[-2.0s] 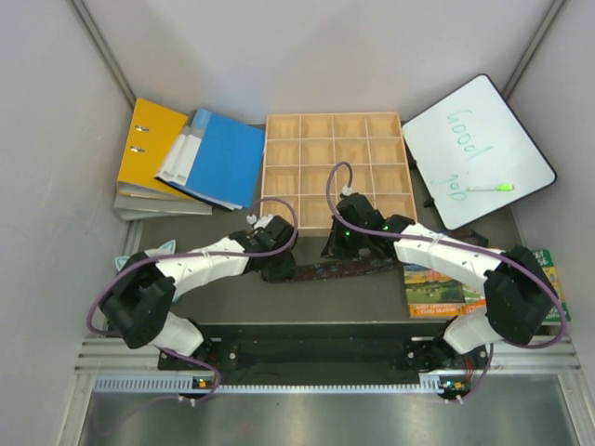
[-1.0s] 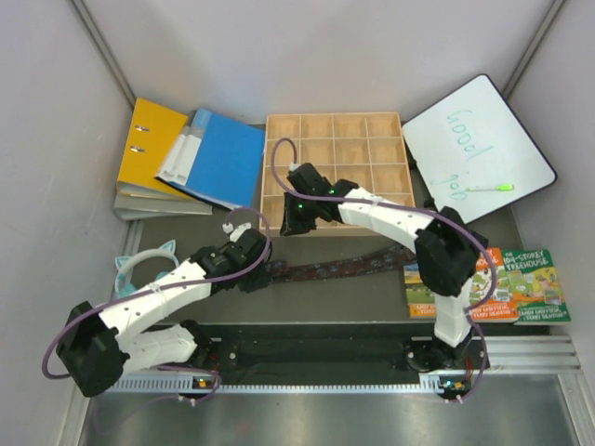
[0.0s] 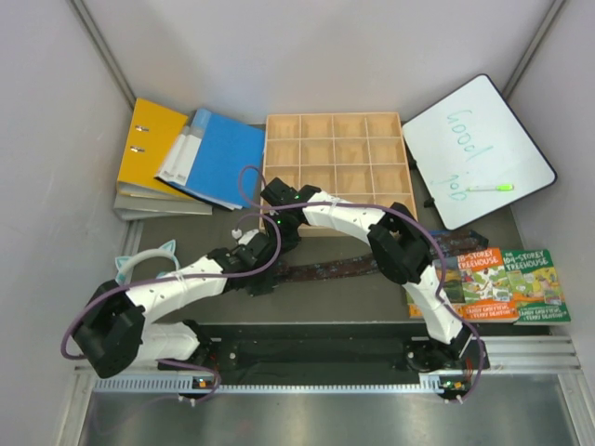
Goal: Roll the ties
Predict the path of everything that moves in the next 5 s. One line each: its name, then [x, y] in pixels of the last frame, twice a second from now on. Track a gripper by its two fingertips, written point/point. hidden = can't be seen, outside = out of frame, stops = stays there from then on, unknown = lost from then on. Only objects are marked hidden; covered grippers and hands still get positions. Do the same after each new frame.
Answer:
robot's left gripper: [272, 289]/[272, 289] [270, 292]/[270, 292] [269, 289]/[269, 289] [270, 282]/[270, 282] [268, 279]/[268, 279] [260, 282]/[263, 281] [249, 280]/[264, 275] [244, 266]/[262, 260] [252, 268]/[269, 263] [257, 274]/[273, 269] [261, 273]/[275, 269]
robot's right gripper: [271, 256]/[278, 255] [271, 256]/[277, 255] [270, 258]/[277, 257] [271, 264]/[277, 263] [271, 265]/[278, 264] [275, 243]/[283, 243] [296, 258]/[303, 258] [281, 265]/[285, 266] [282, 270]/[285, 270] stops

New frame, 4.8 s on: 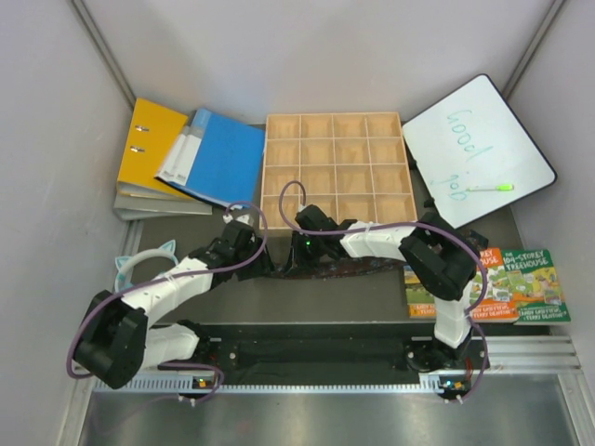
robot's left gripper: [260, 273]/[274, 269] [261, 272]/[276, 268] [269, 271]/[271, 270] [263, 274]/[266, 273] [266, 271]/[269, 270] [279, 272]/[282, 271] [287, 274]/[290, 273] [291, 274]/[296, 274] [290, 271]/[313, 269] [269, 262]/[296, 259] [247, 273]/[271, 268]
robot's right gripper: [285, 272]/[287, 273] [285, 273]/[287, 273] [284, 272]/[286, 273] [280, 272]/[282, 272] [278, 273]/[280, 273] [281, 275]/[283, 275] [292, 271]/[294, 272] [314, 262]/[317, 263] [318, 261]/[322, 262] [299, 261]/[307, 262] [294, 265]/[302, 267]

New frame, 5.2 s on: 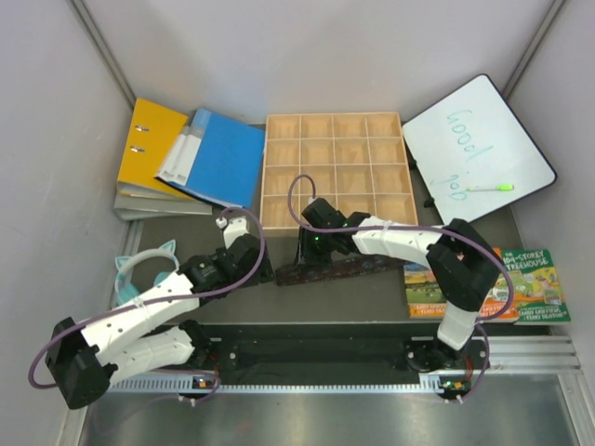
robot's left gripper: [246, 275]/[270, 270] [253, 280]/[275, 275] [258, 279]/[279, 276] [261, 275]/[282, 273] [263, 271]/[284, 269] [256, 272]/[276, 269] [259, 275]/[274, 272] [269, 279]/[283, 277] [275, 281]/[288, 278] [285, 280]/[285, 280] [273, 276]/[273, 276]
robot's right gripper: [295, 267]/[302, 268] [296, 269]/[300, 270] [299, 273]/[303, 273] [302, 273]/[307, 274] [308, 269]/[326, 271] [299, 264]/[306, 265] [295, 269]/[298, 269] [300, 272]/[301, 272] [299, 273]/[299, 273] stops

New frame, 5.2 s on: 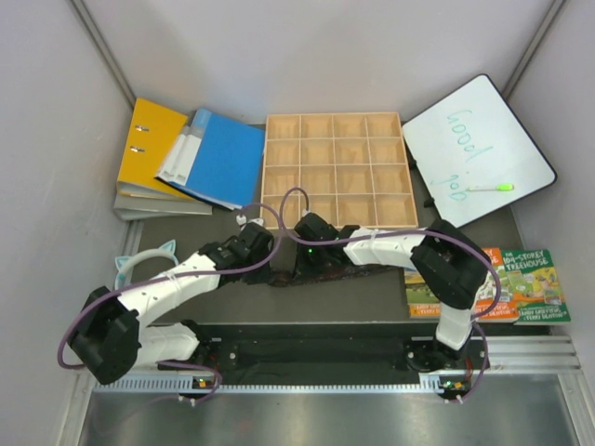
robot's left gripper: [269, 278]/[269, 278] [272, 276]/[272, 276] [283, 275]/[283, 275] [291, 275]/[291, 275] [295, 276]/[297, 276] [292, 274]/[309, 276] [284, 265]/[309, 269] [243, 259]/[268, 257] [237, 269]/[261, 265] [250, 277]/[271, 274] [267, 280]/[285, 276]
robot's right gripper: [293, 277]/[294, 277] [286, 279]/[287, 279] [284, 279]/[285, 279] [296, 280]/[299, 280] [319, 282]/[322, 283] [329, 274]/[333, 275] [317, 268]/[330, 270] [292, 261]/[307, 262] [292, 265]/[299, 265] [302, 272]/[305, 272] [303, 271]/[304, 272]

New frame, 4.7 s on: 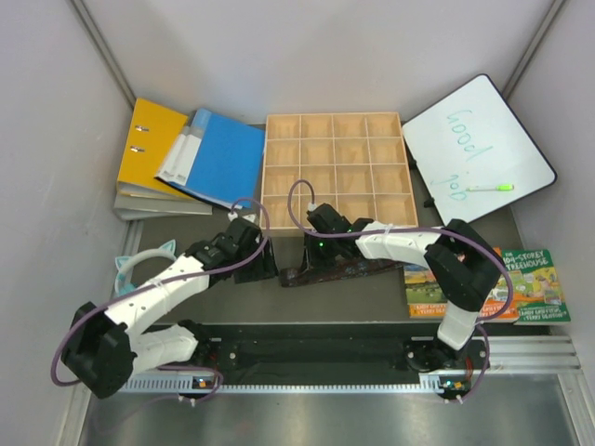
dark patterned tie: [370, 264] [370, 264] [370, 264] [370, 264] [366, 266] [358, 268] stops
robot's left gripper: [257, 278]/[278, 274] [271, 279]/[288, 276] [282, 281]/[292, 279] [288, 280]/[289, 279] [276, 278]/[277, 278] [267, 280]/[268, 280] [267, 280]/[268, 280] [278, 279]/[280, 279] [287, 279]/[288, 279] [288, 269]/[308, 268] [268, 260]/[289, 258]
robot's right gripper: [302, 271]/[305, 271] [303, 272]/[304, 272] [304, 273]/[304, 273] [303, 273]/[303, 273] [303, 269]/[311, 269] [291, 279]/[292, 279] [278, 282]/[278, 282] [280, 282]/[282, 282] [310, 268]/[314, 269] [317, 265]/[322, 266] [291, 272]/[301, 272]

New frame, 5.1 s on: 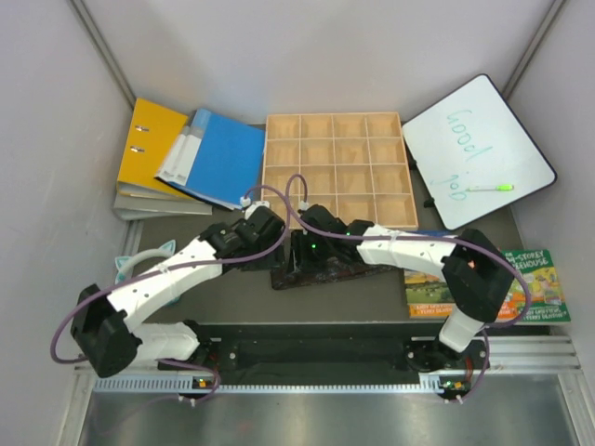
robot's left gripper: [260, 264]/[281, 263] [242, 272]/[262, 269] [249, 277]/[267, 275] [258, 279]/[274, 277] [265, 280]/[278, 278] [270, 279]/[281, 277] [272, 279]/[283, 276] [267, 283]/[280, 278] [271, 283]/[280, 279] [275, 281]/[279, 280] [267, 283]/[271, 282]
robot's right gripper: [288, 272]/[298, 272] [289, 276]/[293, 275] [293, 275]/[296, 275] [292, 276]/[295, 276] [293, 276]/[295, 276] [293, 276]/[296, 276] [293, 275]/[296, 275] [293, 276]/[295, 276] [293, 276]/[295, 276] [293, 276]/[294, 276] [285, 281]/[286, 281]

